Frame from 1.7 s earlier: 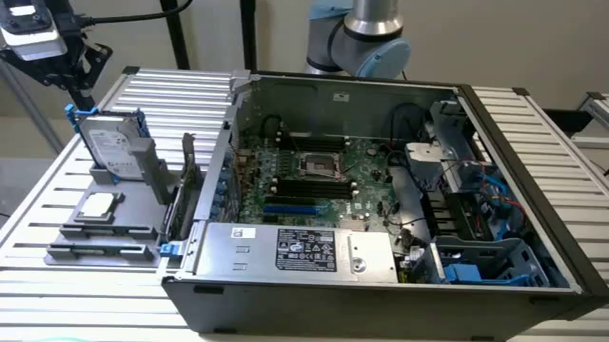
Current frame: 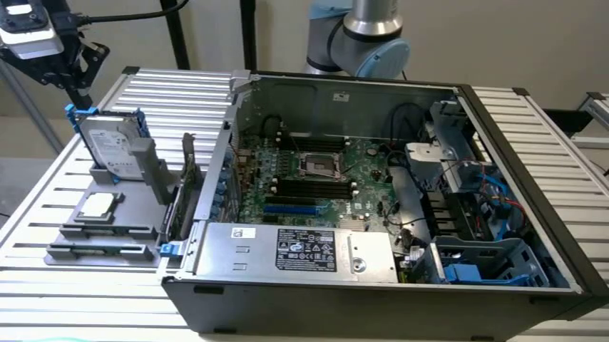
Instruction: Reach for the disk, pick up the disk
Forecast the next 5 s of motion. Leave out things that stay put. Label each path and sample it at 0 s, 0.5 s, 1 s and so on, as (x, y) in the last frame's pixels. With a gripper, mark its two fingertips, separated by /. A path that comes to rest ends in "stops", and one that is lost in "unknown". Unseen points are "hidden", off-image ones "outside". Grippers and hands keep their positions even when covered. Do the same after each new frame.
black two-finger gripper: (82, 107)/(88, 105) (79, 105)/(84, 103) (76, 102)/(81, 100) (73, 99)/(78, 97) (69, 96)/(75, 94) stops

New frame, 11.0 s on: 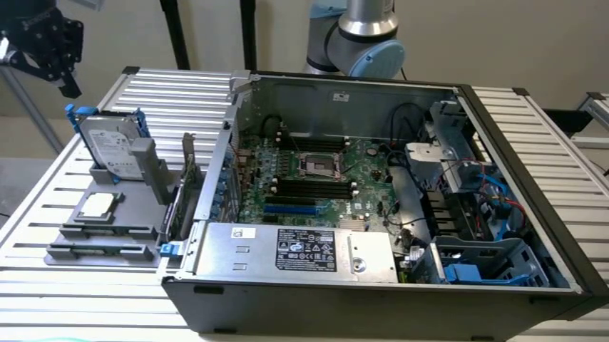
black two-finger gripper: (71, 97)/(76, 94) (71, 96)/(76, 93) (71, 96)/(76, 93) (71, 97)/(77, 93) (67, 100)/(79, 90) (65, 105)/(83, 89) (66, 110)/(86, 90) (70, 114)/(90, 94) (74, 118)/(93, 98) (77, 122)/(96, 102) (81, 127)/(98, 107)

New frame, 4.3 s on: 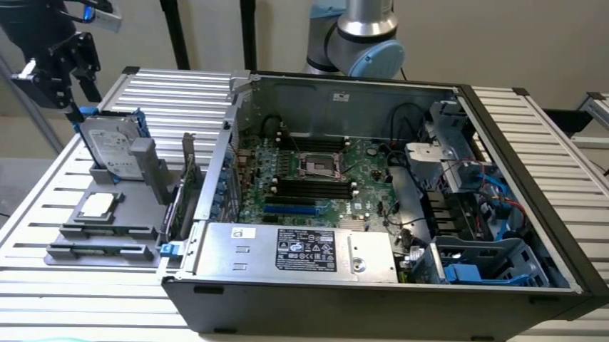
black two-finger gripper: (76, 121)/(95, 101) (79, 125)/(98, 105) (83, 129)/(100, 109) (86, 133)/(102, 113) (88, 137)/(104, 117) (89, 137)/(103, 118) (89, 137)/(103, 119) (90, 138)/(103, 121) (90, 138)/(103, 122) stops

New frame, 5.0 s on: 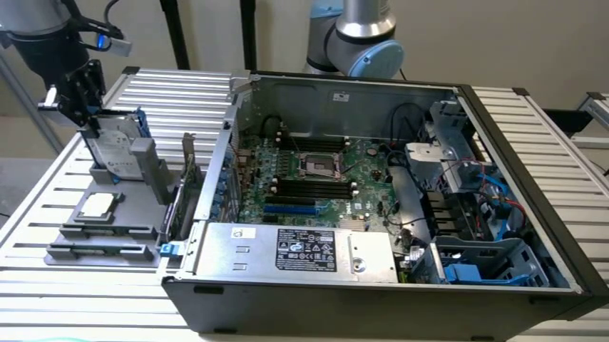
hard disk in blue caddy: (118, 144) (118, 144) (118, 145) (117, 145) (117, 146) (117, 146) (117, 146) (117, 145) (115, 141) (111, 133) (107, 123)
black two-finger gripper: (92, 136)/(100, 125) (92, 136)/(99, 126) (92, 137)/(98, 127) (90, 139)/(97, 129) (90, 140)/(96, 131) (89, 141)/(96, 131) (89, 141)/(96, 131) (89, 140)/(96, 130) (86, 135)/(93, 125) (81, 125)/(88, 116) (75, 114)/(82, 105)

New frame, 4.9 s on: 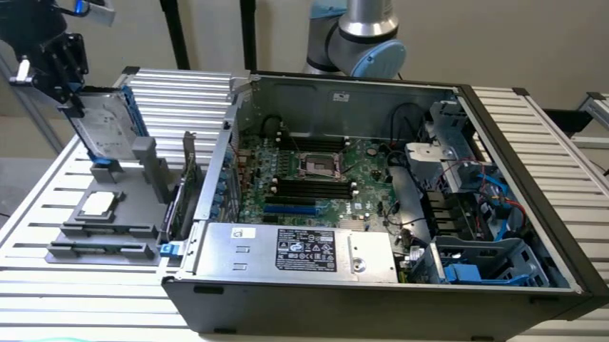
hard disk in blue caddy: (108, 125) (104, 114) (103, 102) (106, 90) (111, 78) (117, 65) (125, 52) (133, 40) (150, 40) (166, 40) (183, 41)
black two-finger gripper: (76, 117)/(83, 107) (70, 104)/(77, 95) (67, 92)/(75, 82) (69, 79)/(77, 69) (75, 66)/(82, 56) (82, 51)/(89, 41) (89, 35)/(95, 26) (95, 19)/(102, 10) (112, 18)/(118, 10) (129, 17)/(135, 9) (146, 16)/(151, 8)

